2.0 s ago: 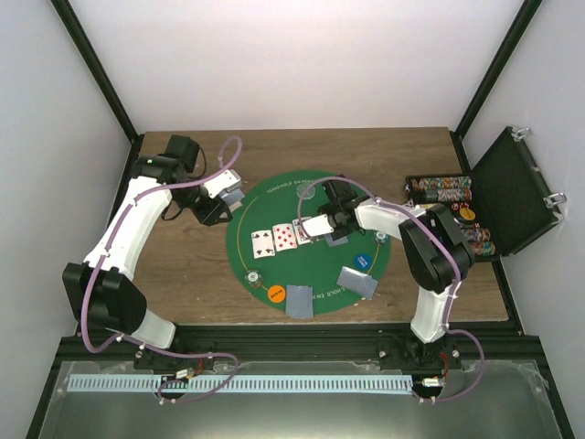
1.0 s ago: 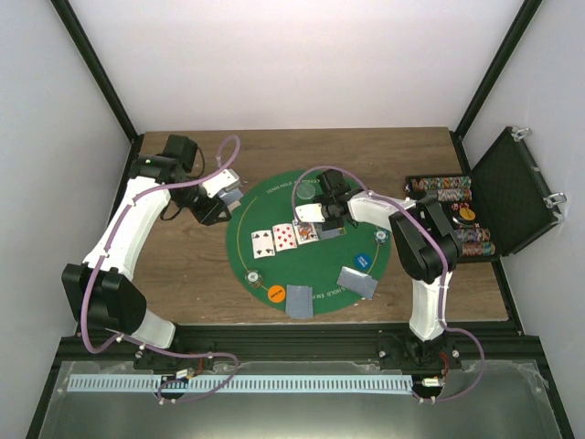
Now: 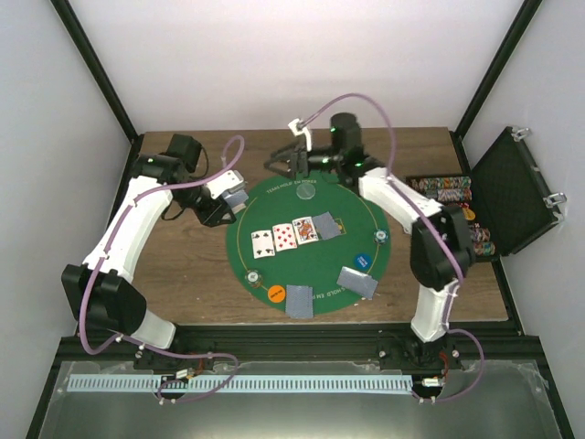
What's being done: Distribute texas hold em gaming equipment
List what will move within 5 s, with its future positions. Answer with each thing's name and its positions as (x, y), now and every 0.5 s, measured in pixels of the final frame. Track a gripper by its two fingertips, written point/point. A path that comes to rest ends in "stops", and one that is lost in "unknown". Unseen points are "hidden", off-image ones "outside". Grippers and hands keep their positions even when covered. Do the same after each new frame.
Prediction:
blue-backed playing card: (234, 197) (235, 197) (235, 197) (235, 196) (236, 194) (246, 183) (296, 178) (341, 192) (350, 214) (348, 223) (347, 221)
robot's right gripper: (264, 166)/(271, 156) (240, 181)/(242, 179) (234, 191)/(234, 190) (237, 190)/(238, 189) (240, 186)/(240, 186) (250, 179)/(250, 179) (304, 156)/(304, 156) (356, 192)/(356, 192) (359, 215)/(359, 215) (352, 228)/(356, 231) (354, 228)/(354, 228)

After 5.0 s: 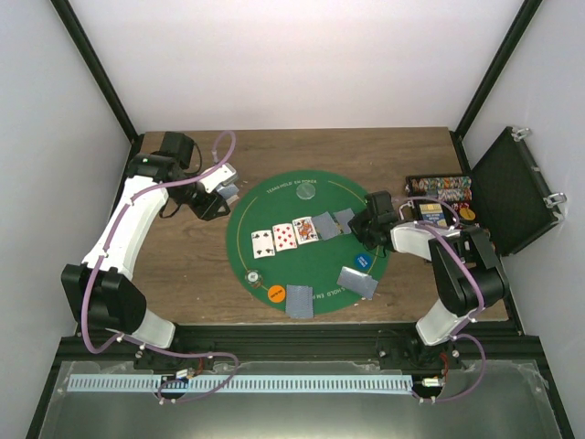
robot's right gripper: (354, 228)/(354, 228) (352, 223)/(358, 231) (341, 199)/(355, 207) (327, 211)/(336, 211) (326, 224)/(331, 223) (330, 223)/(330, 223) (332, 221)/(332, 221) (331, 220)/(338, 220) (350, 212)/(364, 211) (352, 217)/(354, 216) (352, 214)/(352, 214)

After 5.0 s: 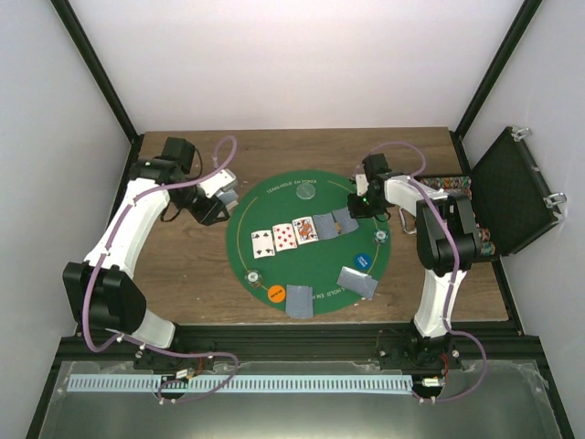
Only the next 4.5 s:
deck of blue-backed cards: (225, 198) (227, 222) (228, 218) stops
robot's left gripper: (219, 209)/(227, 218) (222, 231)/(229, 239) (224, 228)/(231, 235) (222, 217)/(235, 228) (220, 215)/(236, 228) (220, 200)/(237, 217) (180, 169)/(207, 177) (170, 203)/(202, 199) (168, 209)/(200, 204) (166, 208)/(198, 205)
robot's right gripper: (352, 214)/(352, 214) (350, 208)/(359, 207) (351, 202)/(362, 201) (351, 202)/(363, 201) (350, 201)/(363, 200) (351, 185)/(368, 183) (384, 156)/(419, 154) (407, 181)/(443, 184) (402, 207)/(436, 210) (384, 210)/(416, 206)

